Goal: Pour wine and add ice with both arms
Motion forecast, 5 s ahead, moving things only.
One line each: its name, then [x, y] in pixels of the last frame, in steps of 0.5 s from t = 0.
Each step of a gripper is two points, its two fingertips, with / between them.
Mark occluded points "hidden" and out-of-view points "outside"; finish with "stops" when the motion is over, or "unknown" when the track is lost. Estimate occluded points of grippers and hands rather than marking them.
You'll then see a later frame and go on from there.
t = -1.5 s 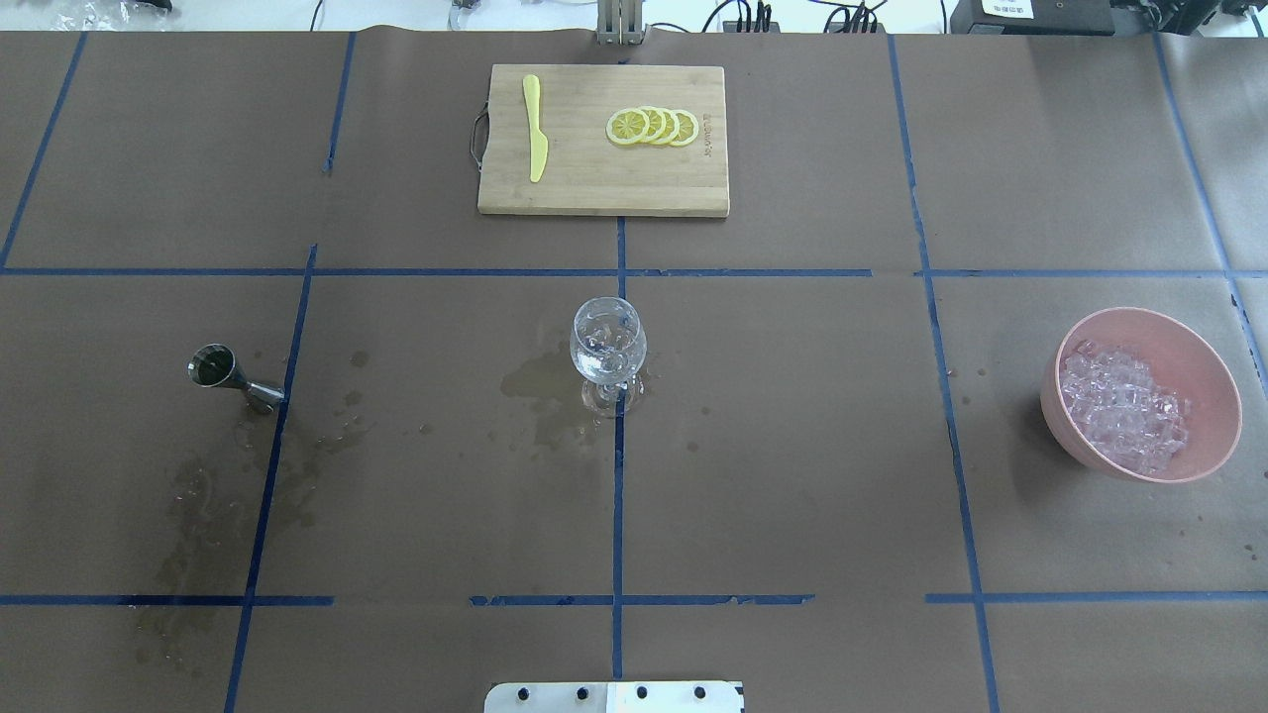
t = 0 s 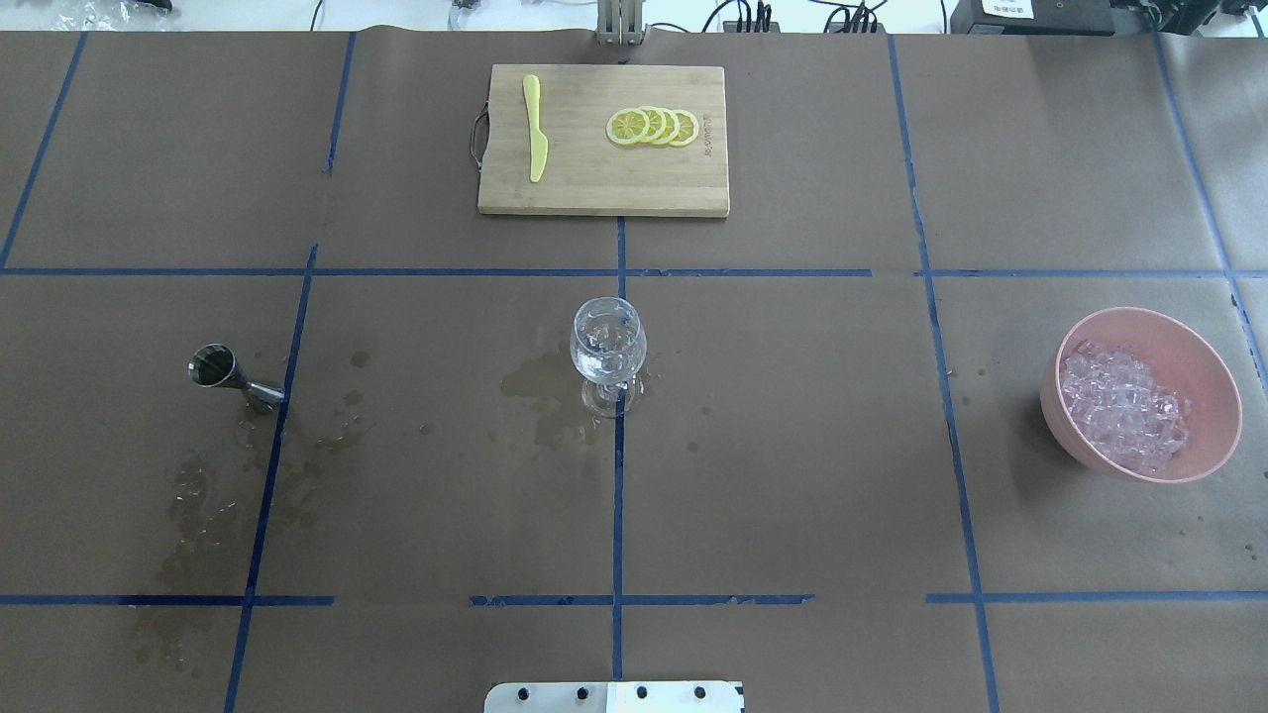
robot's left gripper: outside outside/[65, 309] [75, 389]/[157, 375] [125, 421]/[207, 405] [166, 414]/[246, 405] [199, 404]/[277, 397] [206, 391]/[284, 385] [207, 384]/[286, 378] [205, 383]/[283, 377] [204, 376]/[279, 369] [221, 371]/[281, 365]

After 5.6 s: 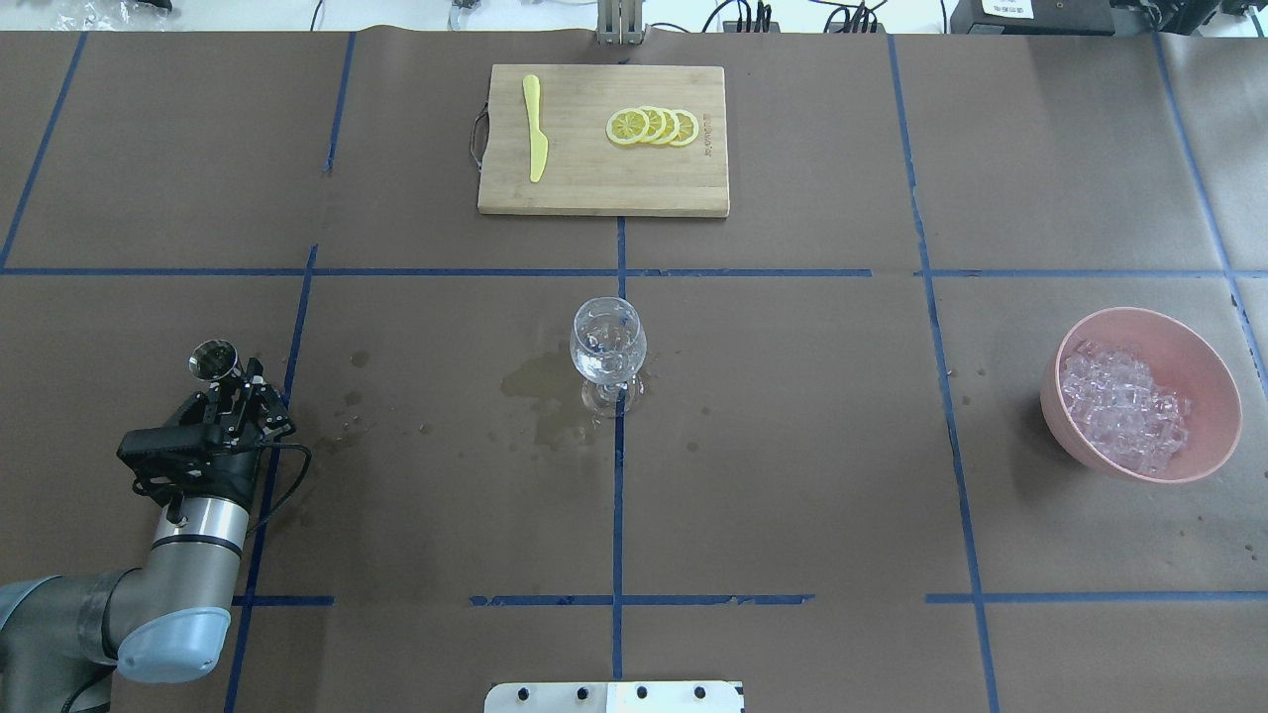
steel jigger: [238, 376] [235, 355] [231, 312] [230, 251] [248, 214] [273, 204] [352, 198] [461, 218] [492, 245] [516, 271] [536, 295]
robot's left gripper: [239, 363]/[260, 360] [240, 339]/[258, 337] [241, 298]/[260, 296] [233, 232]/[252, 230] [262, 198]/[282, 198] [293, 184]/[314, 186] [364, 186]/[385, 190] [462, 215]/[484, 219] [505, 240]/[526, 247] [520, 272]/[540, 282] [528, 283]/[547, 294]
robot's right gripper: outside outside outside outside outside [1187, 252]/outside [1161, 293]/[1241, 300] [1153, 317]/[1234, 322] [1144, 345]/[1225, 347] [1127, 354]/[1207, 356] [1123, 353]/[1203, 356]

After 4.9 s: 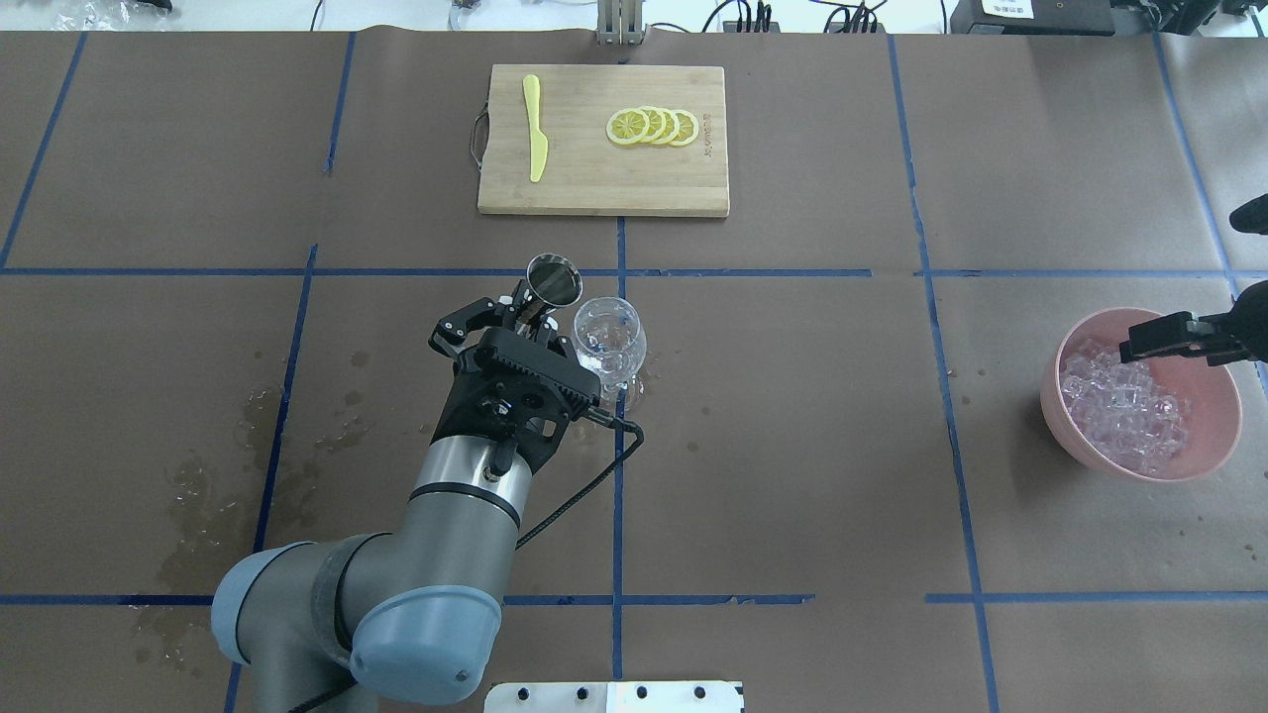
steel jigger: [535, 293] [539, 304] [534, 307] [529, 305] [522, 303] [519, 301] [519, 301] [519, 300] [499, 297] [432, 297] [350, 290]
robot's left gripper: [527, 283]/[546, 294] [529, 280]/[544, 293] [528, 277]/[540, 291] [524, 271]/[533, 286] [517, 268]/[524, 283] [513, 266]/[518, 280] [513, 264]/[519, 279] [513, 261]/[521, 276] [492, 263]/[503, 277] [427, 268]/[442, 280] [347, 256]/[366, 268]

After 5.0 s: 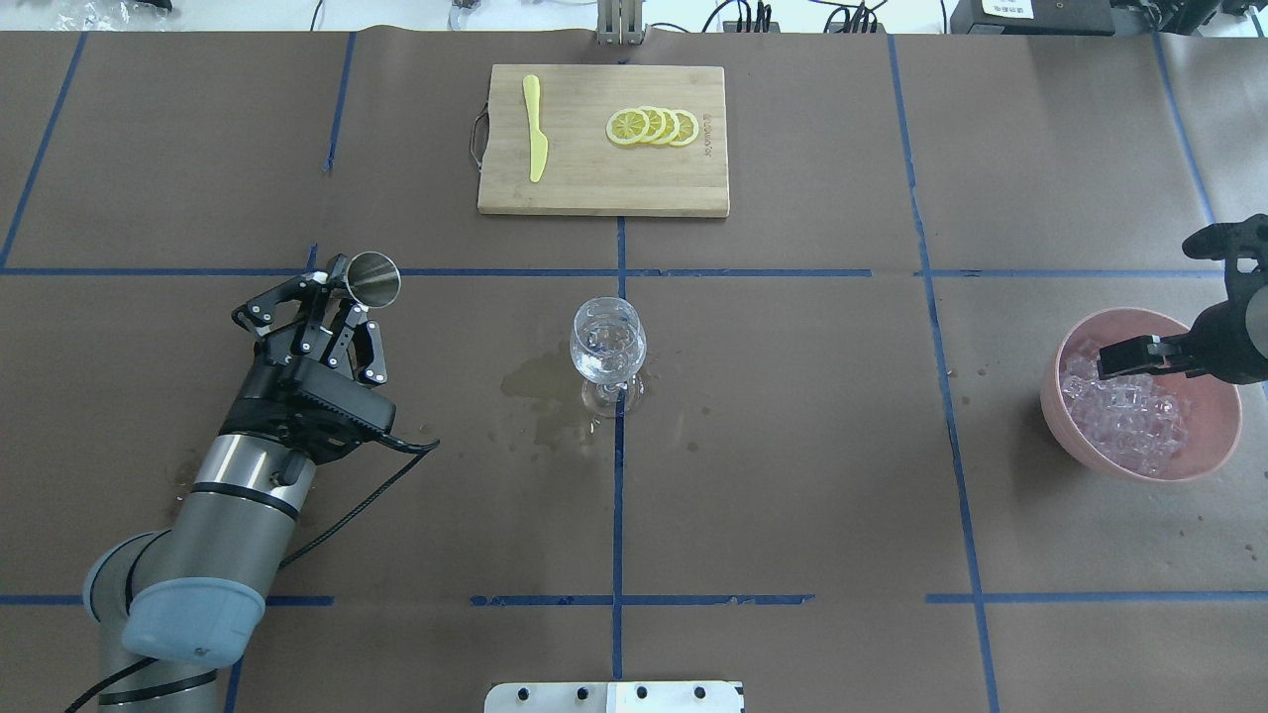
steel jigger: [343, 289] [283, 287] [261, 287] [260, 287] [245, 293] [225, 301] [204, 308] [193, 313] [197, 323] [204, 336] [211, 348]
clear ice cube: [1100, 394] [1100, 394] [1100, 394] [1100, 394] [1104, 388] [1111, 380] [1114, 368] [1105, 344] [1086, 322] [1059, 298] [1032, 274]
robot's left gripper: [341, 256]/[359, 268] [277, 256]/[296, 268] [261, 255]/[281, 267] [260, 255]/[280, 267] [256, 256]/[276, 267] [244, 263]/[264, 275] [209, 286]/[230, 296] [205, 300]/[225, 305] [214, 313]/[233, 315] [220, 319]/[238, 319] [224, 334]/[241, 334]
robot's right gripper: [1103, 369]/[1183, 367] [1089, 382]/[1163, 378] [1089, 389]/[1150, 386] [1097, 395]/[1146, 393] [1107, 398]/[1134, 397] [1112, 391]/[1130, 390] [1113, 365]/[1131, 364] [1110, 340]/[1128, 339] [1087, 318]/[1105, 319] [1058, 291]/[1075, 293] [1029, 264]/[1046, 267]

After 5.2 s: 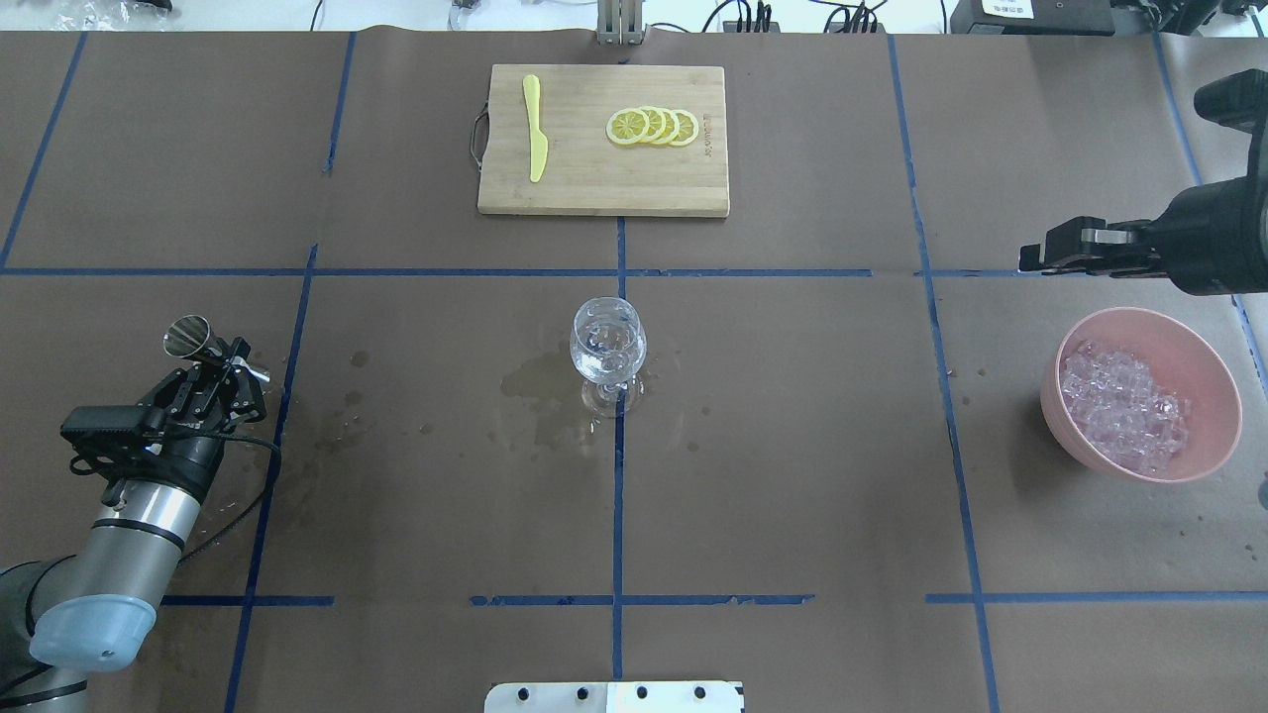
steel jigger: [214, 353] [218, 361] [222, 366] [228, 374] stops
clear ice cube: [1022, 265] [1018, 261] [1015, 258] [984, 244] [922, 240] [845, 244] [760, 248] [676, 267] [631, 304] [604, 321] [595, 327]
robot's left gripper: [229, 341]/[245, 340] [232, 354]/[249, 354] [236, 354]/[255, 354] [224, 356]/[267, 356] [211, 365]/[284, 368] [203, 384]/[279, 391] [178, 419]/[255, 431] [161, 455]/[237, 468] [127, 474]/[205, 485] [100, 481]/[185, 488] [80, 493]/[170, 497]
robot's right gripper: [1024, 259]/[1041, 262] [1018, 254]/[1035, 258] [1016, 253]/[1033, 256] [990, 236]/[1007, 241] [909, 232]/[926, 238] [843, 240]/[860, 246] [766, 238]/[784, 244] [676, 257]/[695, 262] [625, 298]/[645, 302] [611, 319]/[631, 322] [596, 316]/[617, 320]

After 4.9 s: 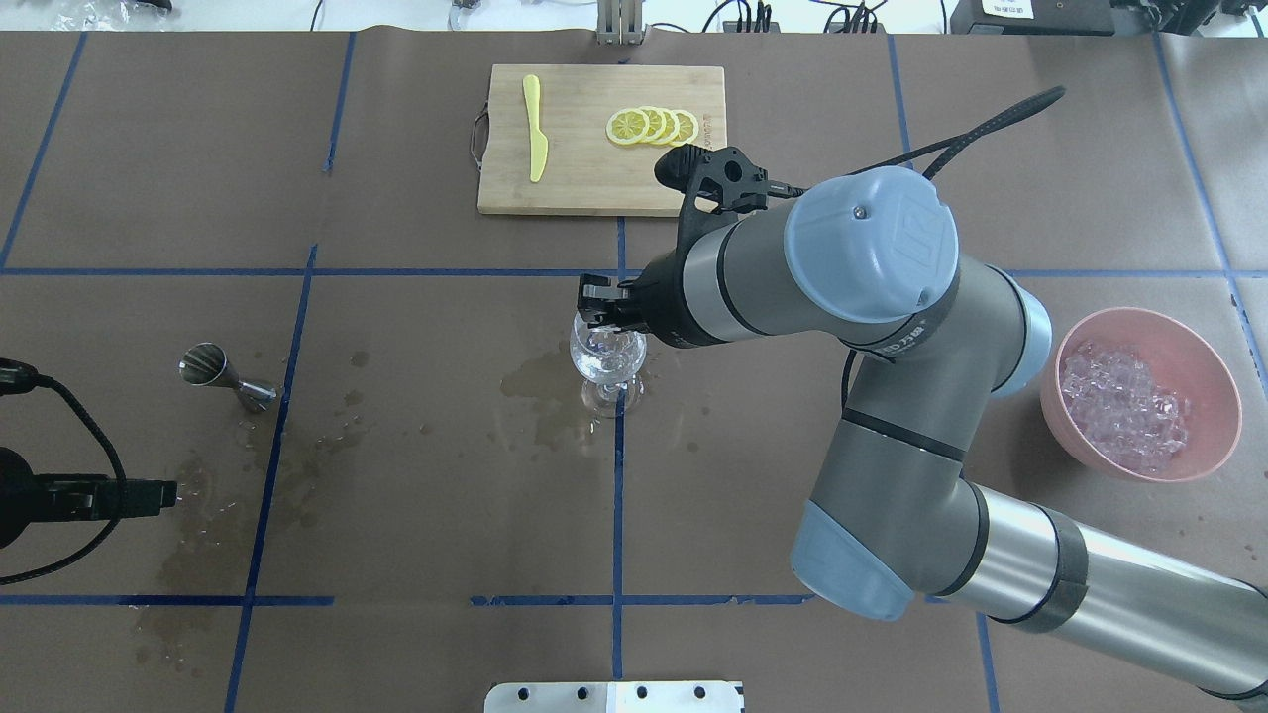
clear ice cube: [592, 321] [605, 347] stops
robot's left gripper: [84, 488]/[173, 493] [61, 463]/[155, 471] [11, 327]/[115, 347] outside/[54, 203] outside outside outside outside outside outside outside
robot's right gripper: [598, 316]/[618, 320] [574, 309]/[641, 323] [575, 305]/[659, 321] [653, 244]/[736, 259] [824, 189]/[903, 183] [978, 184]/[1057, 159] [1150, 211]/[1223, 181] outside outside outside outside

